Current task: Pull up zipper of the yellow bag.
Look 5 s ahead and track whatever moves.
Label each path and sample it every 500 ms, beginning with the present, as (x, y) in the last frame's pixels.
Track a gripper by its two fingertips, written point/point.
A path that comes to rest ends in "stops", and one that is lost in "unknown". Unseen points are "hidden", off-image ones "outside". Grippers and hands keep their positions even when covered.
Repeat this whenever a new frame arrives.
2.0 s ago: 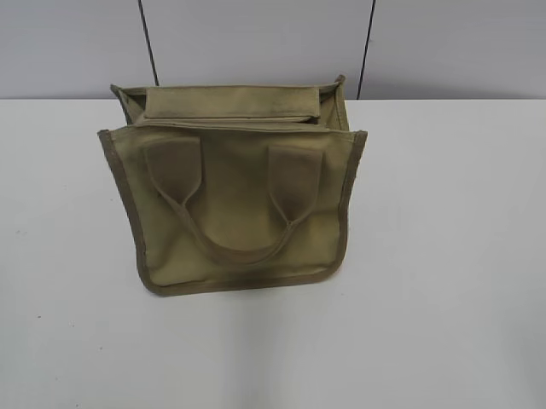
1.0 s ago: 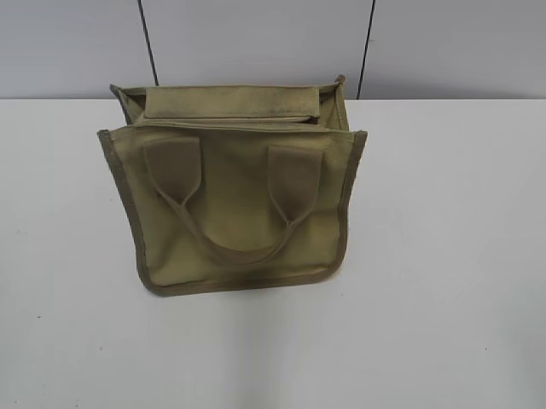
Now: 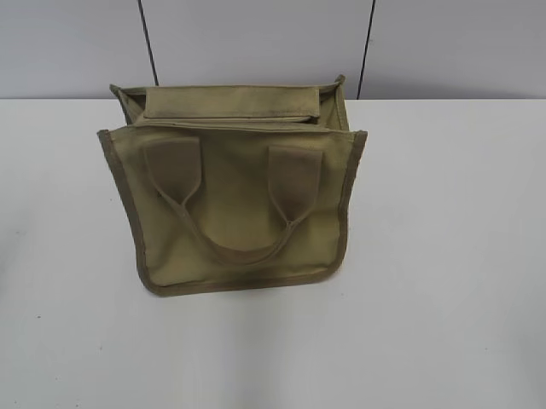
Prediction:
robot's left gripper: outside outside (89, 179)/(107, 188) (137, 176)/(152, 188) (153, 180)/(163, 187) (156, 178)/(156, 178) (102, 122)/(103, 122) (62, 83)/(63, 83) (67, 43)/(68, 43) stops
robot's right gripper: outside outside outside outside outside outside outside outside outside (499, 97)/outside (205, 88)/(253, 90)

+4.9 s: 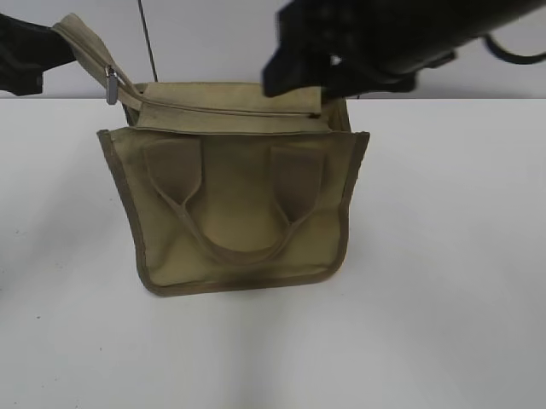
robot's right gripper: (267, 87)/(320, 90) (104, 85)/(146, 86) (90, 94)/(123, 98) (104, 96)/(108, 96) (102, 112)/(104, 112) (125, 86)/(125, 86) (119, 95)/(119, 95) (109, 97)/(120, 100) (110, 104)/(122, 106) (117, 108)/(118, 108) (119, 115)/(119, 115)

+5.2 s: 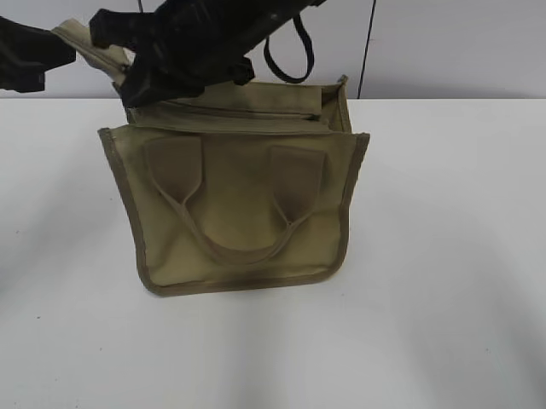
robot's left gripper: (65, 47)/(66, 47) (58, 50)/(58, 50) (52, 51)/(53, 51) (51, 51)/(52, 51) (32, 97)/(65, 105) outside/(23, 208) outside/(43, 287) outside outside outside outside
robot's right gripper: (133, 101)/(133, 101) (177, 107)/(177, 107) (274, 127)/(275, 127) (324, 108)/(324, 108) (304, 99)/(343, 97) (364, 15)/(415, 6) (490, 79)/outside outside outside outside outside

